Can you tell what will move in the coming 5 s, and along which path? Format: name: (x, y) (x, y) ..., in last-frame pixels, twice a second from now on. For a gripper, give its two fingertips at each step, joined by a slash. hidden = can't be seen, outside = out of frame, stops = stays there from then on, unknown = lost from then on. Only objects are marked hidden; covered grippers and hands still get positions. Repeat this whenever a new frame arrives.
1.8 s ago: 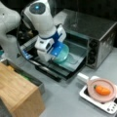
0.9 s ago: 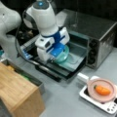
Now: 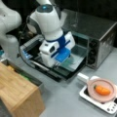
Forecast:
orange toy carrot: (102, 90) (102, 90) (102, 90) (102, 90) (102, 90) (102, 90) (102, 90) (102, 90) (103, 90) (103, 89) (104, 88)
pink pan with white handle: (100, 89) (100, 89) (100, 89) (100, 89) (100, 89) (100, 89) (100, 89) (100, 89) (100, 88) (101, 88) (101, 87)
gripper: (58, 66)/(68, 57) (65, 72)/(75, 63) (74, 76)/(84, 67) (77, 78)/(86, 68) (83, 82)/(92, 71) (85, 84)/(94, 73) (88, 87)/(97, 76) (92, 89)/(102, 78) (96, 92)/(108, 81) (97, 94)/(109, 85) (98, 90)/(109, 81)

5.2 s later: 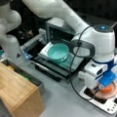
orange toy carrot: (104, 88) (105, 87) (107, 86) (107, 86) (105, 80) (99, 74) (93, 70) (88, 66) (88, 63) (89, 59) (87, 56)
gripper: (98, 89)/(109, 80) (98, 89)/(109, 80) (99, 88)/(108, 81) (102, 87)/(106, 83) (100, 82)/(105, 78) (94, 76)/(98, 72) (86, 69)/(91, 66) (82, 65)/(88, 62) (83, 61)/(91, 60) (86, 57)/(93, 58) (85, 54)/(92, 55)

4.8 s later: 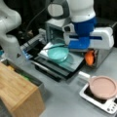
orange toy carrot: (89, 57) (84, 54) (76, 50) (66, 46) (57, 45) (55, 46) (56, 46) (57, 46) (57, 48) (56, 52) (54, 56)
gripper: (86, 55)/(93, 56) (82, 52)/(89, 53) (74, 47)/(80, 49) (64, 44)/(69, 46) (55, 43)/(60, 45) (52, 44)/(57, 45) (55, 44)/(59, 45) (56, 43)/(60, 44) (54, 43)/(61, 44) (53, 43)/(63, 45) (53, 43)/(65, 43)

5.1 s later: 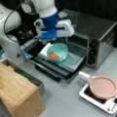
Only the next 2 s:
gripper: (53, 43)/(65, 43) (49, 45)/(63, 41) (45, 49)/(58, 42) (44, 49)/(55, 40) (46, 50)/(56, 41)

